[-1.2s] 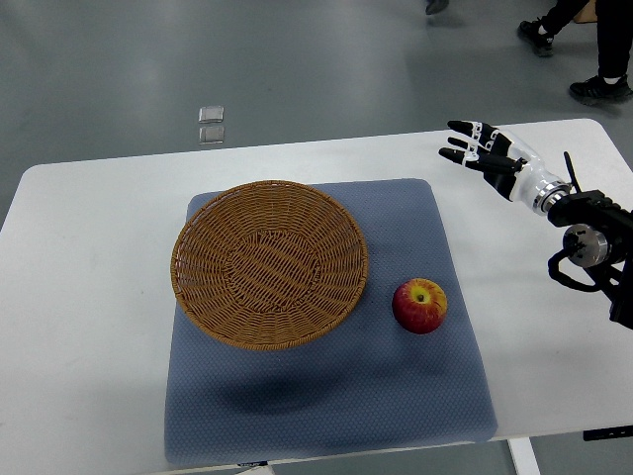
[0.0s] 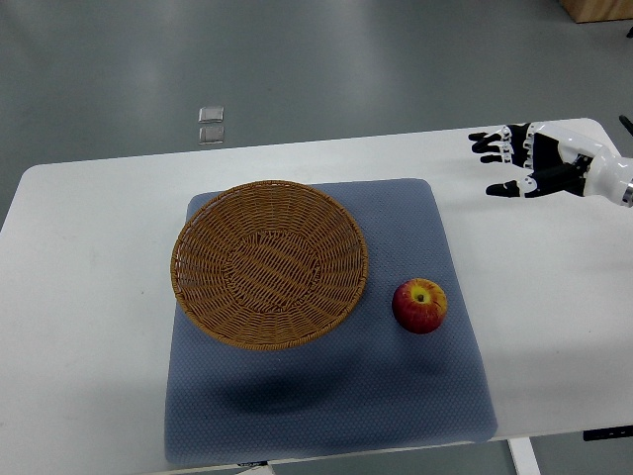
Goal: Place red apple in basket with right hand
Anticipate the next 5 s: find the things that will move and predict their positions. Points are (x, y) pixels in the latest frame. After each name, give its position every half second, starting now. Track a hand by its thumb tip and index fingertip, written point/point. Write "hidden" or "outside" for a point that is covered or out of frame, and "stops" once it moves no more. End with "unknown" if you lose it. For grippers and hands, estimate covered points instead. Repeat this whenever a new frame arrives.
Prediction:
red apple: (419, 306) (419, 306) (419, 306) (419, 306) (419, 306) (418, 299) (413, 264) (408, 230) (357, 212) (277, 234) (270, 261)
white and black robot hand: (487, 191)/(472, 148) (484, 239)/(457, 198) (481, 287)/(442, 248) (468, 308)/(427, 271) (451, 322)/(412, 286) (435, 325)/(398, 292) (421, 287)/(388, 256) (406, 248)/(379, 219) (350, 228)/(324, 202) (270, 250)/(244, 227) (265, 281)/(235, 256)

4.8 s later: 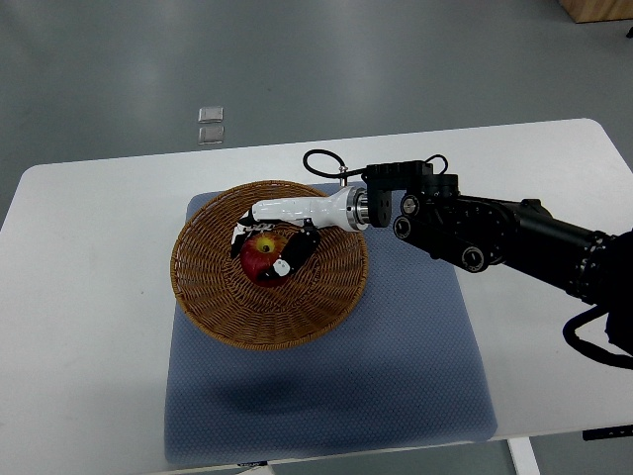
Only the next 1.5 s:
white and black robot hand: (258, 277)/(232, 256) (276, 287)/(238, 256) (268, 163)/(252, 119) (416, 119)/(429, 92)

